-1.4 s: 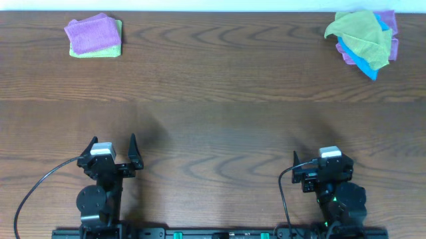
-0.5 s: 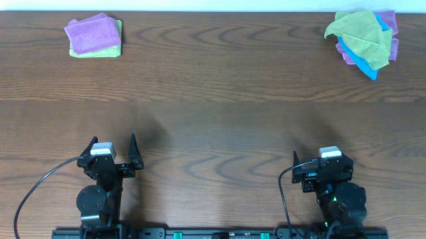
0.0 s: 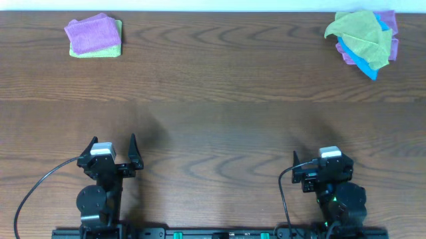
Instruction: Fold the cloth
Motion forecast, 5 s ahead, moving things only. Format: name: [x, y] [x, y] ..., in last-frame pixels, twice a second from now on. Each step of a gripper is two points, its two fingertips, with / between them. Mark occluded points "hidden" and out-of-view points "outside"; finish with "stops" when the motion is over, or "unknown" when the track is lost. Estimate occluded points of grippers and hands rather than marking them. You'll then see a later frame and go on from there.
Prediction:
green cloth: [363, 36] [363, 36] [363, 36] [363, 36] [363, 36] [363, 36] [363, 36] [363, 36] [363, 35] [355, 38] [315, 62]
robot's right gripper: [295, 152]/[331, 147] [295, 152]/[331, 147] [306, 136]/[346, 134] [336, 108]/[375, 119] [357, 48]/[394, 56] [364, 34]/[395, 43] [352, 42]/[378, 52] [367, 48]/[382, 54] [381, 56]/[381, 56] [378, 44]/[378, 44] [315, 49]/[315, 49]

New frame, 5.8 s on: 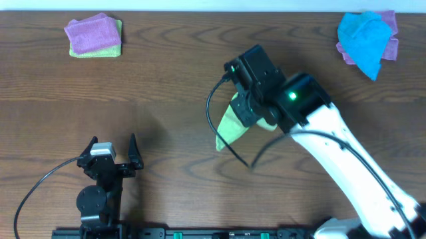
green cloth: [246, 119] [257, 137] [245, 130] [248, 100] [256, 79] [260, 80] [260, 80] [260, 80] [262, 83] [266, 88] [273, 95]
robot's right gripper: [247, 103]/[247, 103] [273, 118]/[273, 118] [236, 99]/[236, 99] [237, 66]/[237, 66] [279, 47]/[307, 32] [282, 90]/[304, 80] [277, 100]/[292, 96] [277, 100]/[277, 100] [281, 115]/[281, 115] [297, 121]/[297, 121] [328, 112]/[336, 110]

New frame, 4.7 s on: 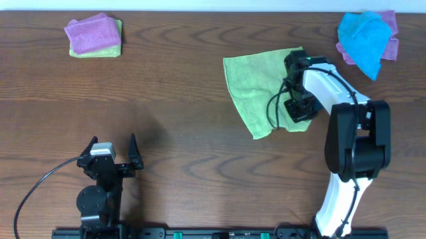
green cloth: [268, 90] [274, 96] stops
robot's left gripper: [98, 138]/[132, 135] [98, 138]/[132, 135] [98, 138]/[132, 135] [98, 138]/[132, 135] [137, 140]/[155, 139] [154, 143]/[167, 143] [204, 137]/[225, 140] [227, 146]/[250, 149] [234, 145]/[257, 146] [241, 142]/[263, 141] [244, 145]/[264, 142]
robot's right gripper: [310, 120]/[310, 120] [323, 99]/[329, 98] [291, 91]/[291, 91] [274, 101]/[298, 91] [304, 164]/[344, 142] [303, 158]/[343, 138] [308, 136]/[350, 120] [336, 114]/[384, 108] [330, 103]/[375, 98] [332, 101]/[377, 96] [331, 97]/[374, 92]

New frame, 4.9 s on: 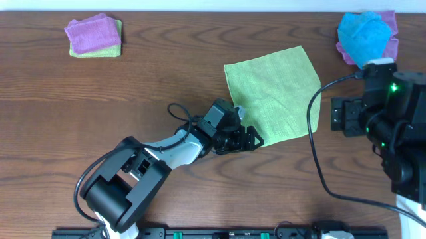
green cloth: [274, 96] [273, 95] [271, 94] [264, 93] [252, 95] [250, 95] [247, 98] [245, 101] [243, 103] [236, 104] [230, 104]
robot's left gripper: [243, 145]/[263, 142] [250, 144]/[265, 141] [245, 134]/[245, 134] [220, 127]/[221, 127] [199, 121]/[199, 121] [195, 118]/[195, 118] [193, 114]/[193, 114] [192, 133]/[193, 133] [195, 135]/[196, 135] [178, 134]/[178, 134] [165, 130]/[180, 124]
robot's right gripper: [332, 99]/[375, 94] [331, 96]/[373, 91] [333, 95]/[371, 90] [333, 95]/[371, 90] [329, 97]/[363, 93] [293, 115]/[317, 111] [280, 132]/[301, 130] stops

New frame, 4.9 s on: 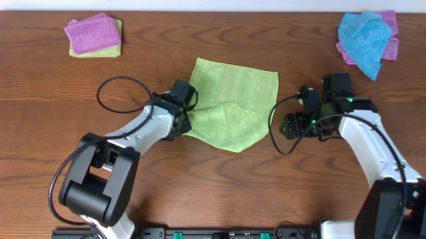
green cloth: [230, 104] [229, 104] [228, 105] [228, 105] [228, 105] [228, 105] [228, 105] [226, 105] [218, 102] [204, 94] [204, 94]
robot's left gripper: [166, 131]/[179, 126] [176, 84]/[197, 78] [195, 58]/[196, 58] [205, 73]/[206, 73] [201, 72]/[201, 72] [200, 67]/[200, 67] [201, 64]/[202, 64] [200, 66]/[200, 66] [179, 67]/[179, 67] [163, 64]/[163, 64] [164, 59]/[171, 59]
robot's right gripper: [281, 130]/[304, 128] [281, 129]/[304, 127] [281, 126]/[303, 124] [282, 126]/[302, 124] [282, 126]/[302, 124] [282, 124]/[302, 122] [283, 123]/[303, 121] [283, 123]/[304, 121] [284, 125]/[305, 123] [283, 124]/[305, 121] [281, 119]/[302, 116]

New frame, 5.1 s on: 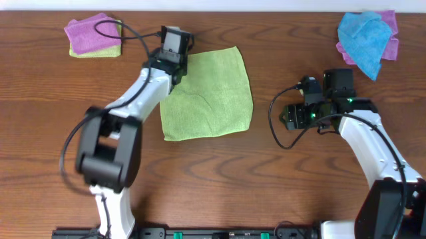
robot's left gripper: [161, 58]/[170, 58] [157, 109]/[160, 108] [159, 155]/[173, 150] [152, 145]/[165, 135] [160, 147]/[171, 137] [156, 143]/[167, 132] [158, 140]/[169, 128] [159, 138]/[170, 126] [157, 133]/[168, 121] [155, 133]/[165, 121] [162, 133]/[172, 124]
robot's right gripper: [280, 117]/[302, 115] [275, 115]/[293, 111] [258, 120]/[276, 113] [259, 108]/[278, 102] [251, 115]/[265, 113] [249, 112]/[264, 108] [243, 104]/[255, 102] [228, 114]/[237, 113] [244, 117]/[252, 121] [241, 122]/[245, 123] [242, 122]/[245, 122]

